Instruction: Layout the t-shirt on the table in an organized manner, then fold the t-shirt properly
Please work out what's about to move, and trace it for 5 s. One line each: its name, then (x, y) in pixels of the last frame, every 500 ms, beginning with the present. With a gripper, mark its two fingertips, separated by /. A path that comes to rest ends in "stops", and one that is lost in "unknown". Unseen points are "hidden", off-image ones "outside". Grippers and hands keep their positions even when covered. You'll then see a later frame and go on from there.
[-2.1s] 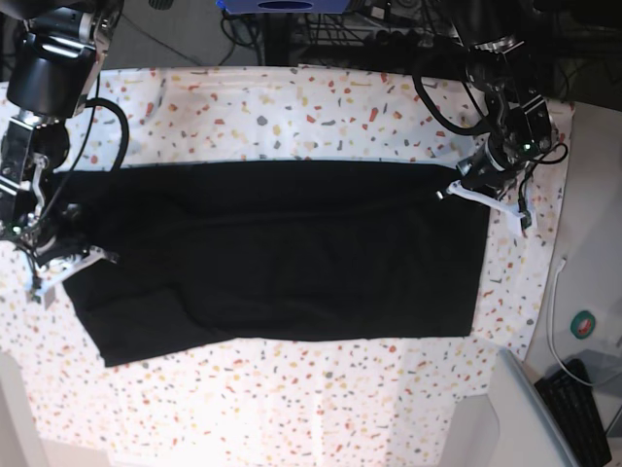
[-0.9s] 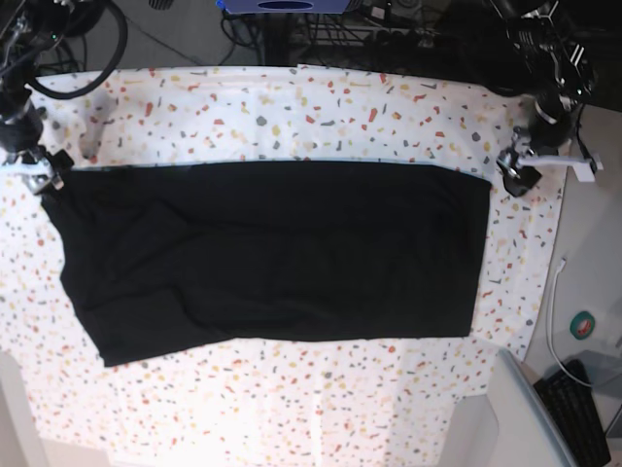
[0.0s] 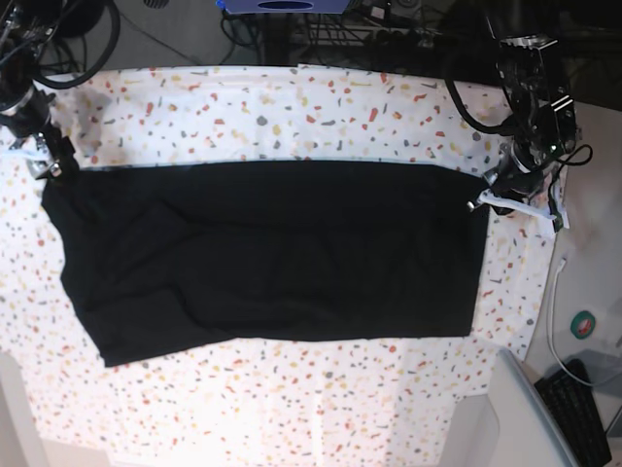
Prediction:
black t-shirt: (268, 255) (268, 255) (268, 255) (268, 255) (268, 255) (268, 255) (268, 255) (268, 253) (276, 227) (283, 201) (284, 187)
robot's left gripper: (502, 208)/(497, 211) (489, 208)/(469, 219) (479, 199)/(476, 200) (546, 161)/(546, 161) (595, 55)/(595, 56) (576, 128)/(556, 145) (496, 180)/(466, 212) (475, 184)/(474, 185) (493, 170)/(491, 171) (507, 139)/(505, 140) (520, 128)/(500, 142)
robot's right gripper: (62, 184)/(51, 156) (63, 183)/(52, 155) (63, 182)/(52, 154) (126, 213)/(101, 201) (410, 209)/(379, 226) (258, 251)/(224, 253) (97, 190)/(74, 169) (88, 191)/(80, 163) (68, 175)/(68, 174) (67, 127)/(67, 125) (65, 128)/(58, 111)

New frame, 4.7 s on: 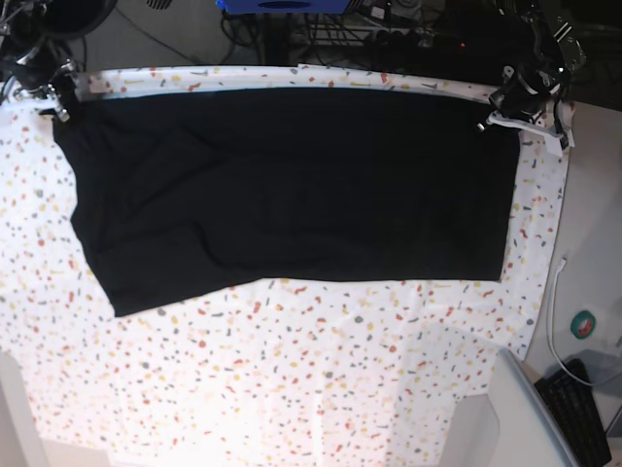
robot's left gripper: (506, 130)/(504, 131) (554, 130)/(527, 153) (604, 149)/(584, 170) (604, 142)/(585, 162) (604, 142)/(585, 162) (604, 141)/(585, 161) (604, 142)/(585, 162) (603, 146)/(583, 166) stops
robot's right gripper: (66, 124)/(66, 123) (40, 123)/(34, 106) (90, 272)/(69, 261) (100, 261)/(79, 251) (104, 264)/(84, 254) (96, 256)/(95, 256) (122, 242)/(121, 241) (165, 207)/(164, 207) (119, 264)/(101, 246) (103, 262)/(89, 242) (106, 261)/(105, 259)

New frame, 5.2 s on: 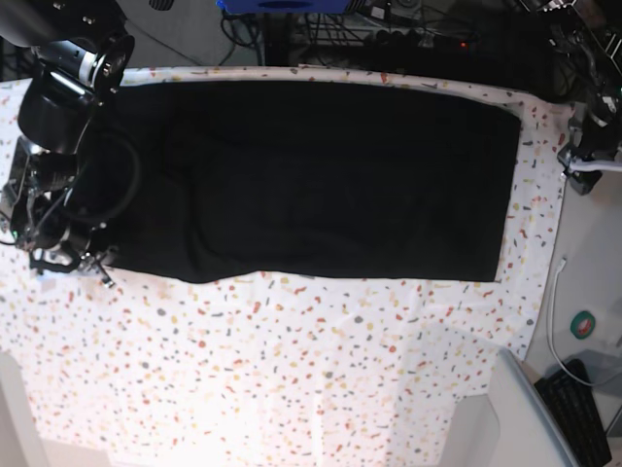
black t-shirt: (287, 180) (287, 180) (287, 182) (287, 183) (285, 193) (288, 184) (286, 160) (288, 155) (294, 149) stops
robot's left gripper: (599, 169)/(580, 189) (530, 249)/(502, 272) (498, 275)/(466, 294) (478, 282)/(476, 283) (485, 303)/(483, 304) (496, 274)/(493, 275) (516, 228)/(513, 229) (518, 218)/(515, 218) (526, 213)/(523, 213) (526, 219)/(524, 219) (590, 228)/(553, 244)
robot's right gripper: (106, 261)/(106, 260) (104, 274)/(103, 272) (102, 273)/(101, 272) (101, 270)/(100, 269) (87, 305)/(86, 304) (85, 251)/(84, 250) (79, 207)/(78, 206) (82, 179)/(81, 178) (94, 171)/(93, 170) (96, 163)/(94, 161) (82, 201)/(69, 193)

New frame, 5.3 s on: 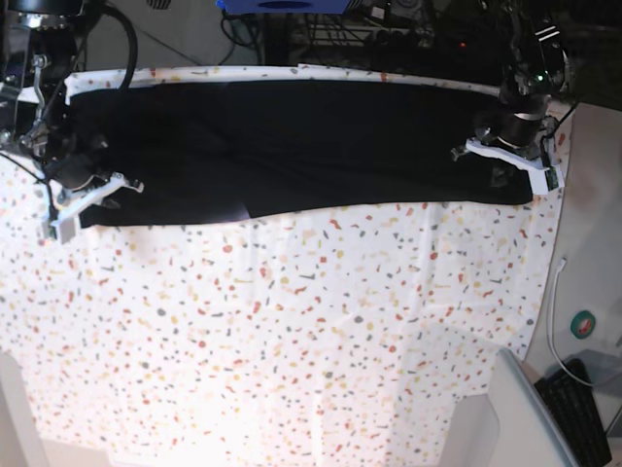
black t-shirt: (294, 149) (293, 152) (292, 154) (292, 157) (293, 158) (292, 165) (276, 170) (272, 169) (272, 169) (297, 164) (264, 163)
robot's left gripper: (494, 182)/(493, 182) (488, 179)/(488, 180) (498, 216)/(498, 216) (484, 247)/(484, 247) (501, 180)/(500, 180) (499, 209)/(499, 209) (522, 228)/(521, 228) (563, 208)/(536, 232) (500, 218)/(474, 234) (513, 206)/(510, 207) (399, 202)/(395, 202)
robot's right gripper: (115, 209)/(114, 208) (100, 191)/(100, 191) (101, 212)/(101, 212) (139, 194)/(139, 193) (138, 195)/(138, 195) (131, 197)/(131, 197) (114, 216)/(113, 216) (115, 216)/(114, 216) (114, 217)/(114, 217) (115, 212)/(115, 212) (113, 211)/(113, 211)

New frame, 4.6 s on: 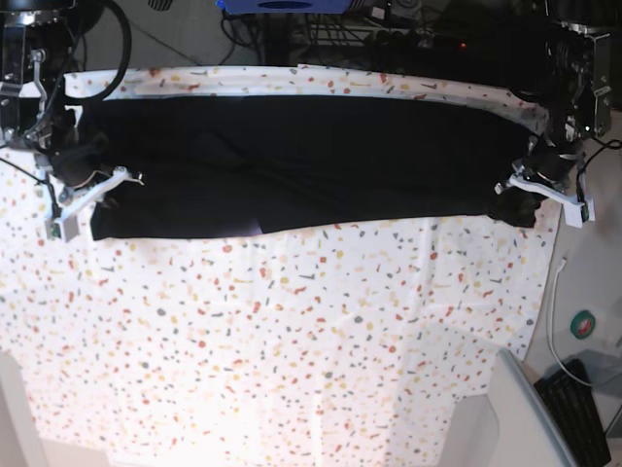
black t-shirt: (302, 162) (260, 163) (244, 163) (242, 163) (242, 163) (242, 163) (242, 163) (242, 163) (242, 163) (244, 163) (236, 177)
robot's left gripper: (520, 211)/(517, 213) (365, 209)/(361, 210) (290, 208)/(285, 208) (289, 207)/(284, 207) (271, 207)/(229, 201) (317, 199)/(317, 199) (335, 204)/(335, 204) (457, 173)/(457, 173) (427, 173)/(427, 173) (393, 195)/(393, 195) (370, 203)/(369, 203)
robot's right gripper: (115, 209)/(115, 209) (114, 211)/(114, 211) (114, 210)/(113, 210) (114, 209)/(114, 209) (114, 210)/(114, 209) (115, 203)/(115, 203) (113, 207)/(101, 201) (90, 182)/(68, 174) (125, 173)/(104, 168) (142, 178)/(129, 176) (121, 215)/(119, 214)

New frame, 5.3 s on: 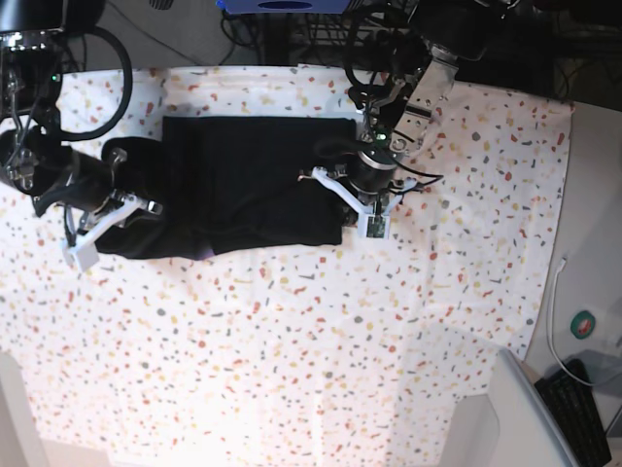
black t-shirt: (231, 186) (257, 179) (265, 178) (267, 179) (269, 181) stops
robot's left gripper: (346, 218)/(345, 218) (345, 221)/(344, 221) (337, 217)/(337, 217) (337, 215)/(336, 215) (385, 185)/(385, 185) (526, 167)/(526, 167) (546, 154)/(546, 155) (555, 126)/(555, 126) (565, 119)/(565, 119) (565, 119)/(565, 119) (565, 128)/(565, 128)
robot's right gripper: (154, 221)/(151, 220) (222, 198)/(218, 198) (253, 193)/(249, 193) (275, 190)/(271, 190) (304, 191)/(277, 189) (319, 237)/(290, 235) (302, 264)/(295, 265) (386, 133)/(339, 145) (359, 161)/(312, 170) (329, 161)/(326, 162) (351, 132)/(348, 133)

